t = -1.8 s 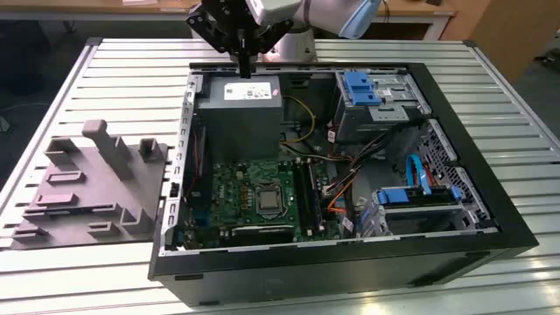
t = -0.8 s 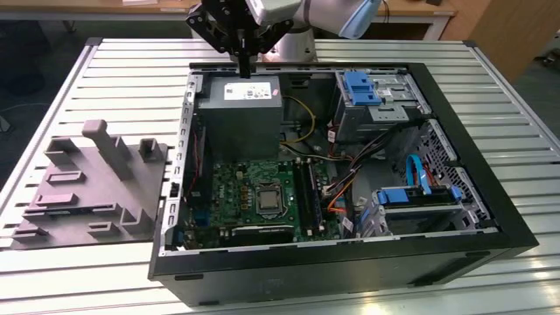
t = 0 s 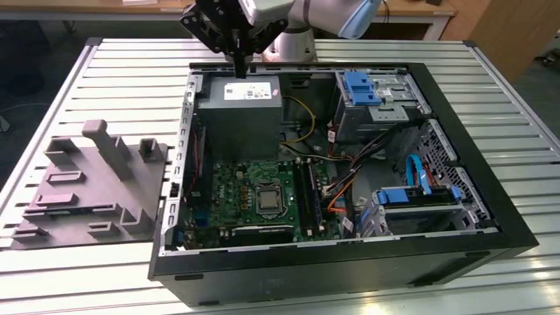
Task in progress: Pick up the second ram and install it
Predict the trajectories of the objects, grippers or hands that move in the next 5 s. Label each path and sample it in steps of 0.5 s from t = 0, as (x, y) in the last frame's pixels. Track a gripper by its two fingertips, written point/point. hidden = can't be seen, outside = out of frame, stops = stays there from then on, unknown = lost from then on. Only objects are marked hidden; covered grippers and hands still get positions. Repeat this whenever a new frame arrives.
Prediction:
gripper: (242, 80)/(242, 80) (238, 80)/(238, 80) (234, 80)/(234, 80) (230, 80)/(229, 80) (226, 80)/(226, 80) (222, 80)/(221, 80) (217, 80)/(217, 80) (212, 80)/(212, 80) (207, 80)/(206, 80) (201, 81)/(201, 81) (196, 81)/(196, 81)

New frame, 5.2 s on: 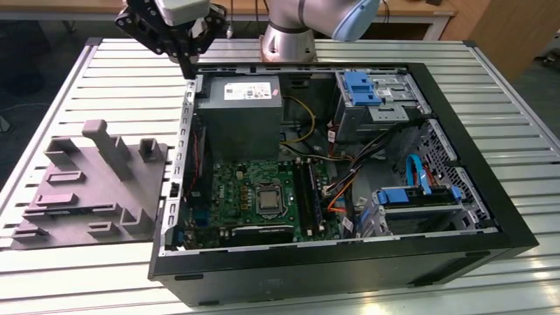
gripper: (194, 81)/(194, 81) (188, 81)/(188, 81) (183, 81)/(183, 81) (176, 81)/(176, 81) (168, 82)/(168, 82) (160, 82)/(160, 82) (153, 82)/(153, 82) (145, 82)/(145, 82) (136, 83)/(136, 83) (128, 83)/(128, 83) (121, 84)/(121, 84)

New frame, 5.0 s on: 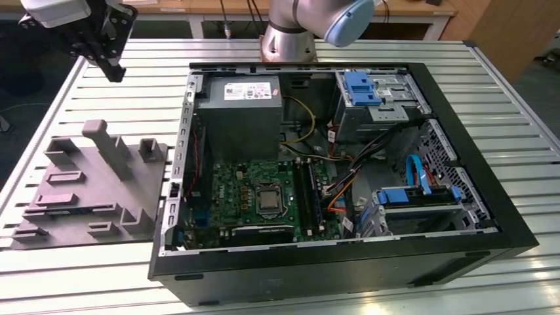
gripper: (121, 84)/(121, 84) (115, 85)/(115, 85) (111, 88)/(111, 88) (107, 91)/(107, 91) (102, 93)/(102, 93) (96, 95)/(96, 95) (89, 97)/(89, 97) (82, 99)/(82, 99) (76, 101)/(76, 101) (71, 103)/(71, 103) (67, 105)/(67, 105)

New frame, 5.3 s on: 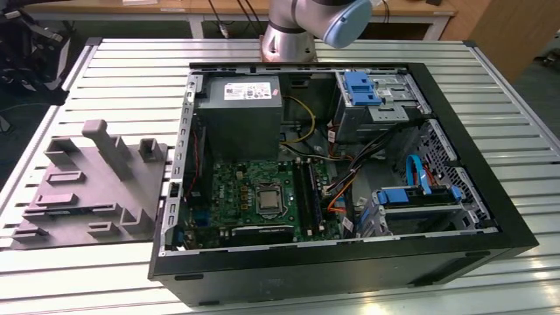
gripper: (64, 107)/(64, 107) (62, 108)/(62, 108) (58, 110)/(58, 110) (55, 113)/(55, 113) (53, 117)/(53, 117) (52, 118)/(52, 118) (52, 118)/(52, 118) (51, 119)/(51, 119) (50, 122)/(49, 122) (50, 126)/(49, 126) (48, 130)/(48, 130)

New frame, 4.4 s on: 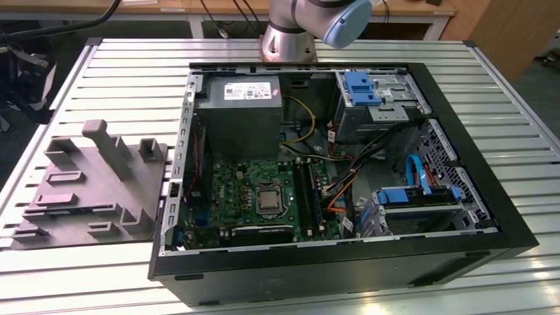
gripper: (49, 125)/(49, 125) (49, 129)/(49, 129) (47, 133)/(47, 133) (45, 139)/(45, 139) (43, 145)/(43, 145) (43, 151)/(43, 151) (43, 157)/(43, 157) (43, 163)/(43, 163) (43, 169)/(42, 169) (43, 173)/(43, 173) (43, 177)/(43, 177)

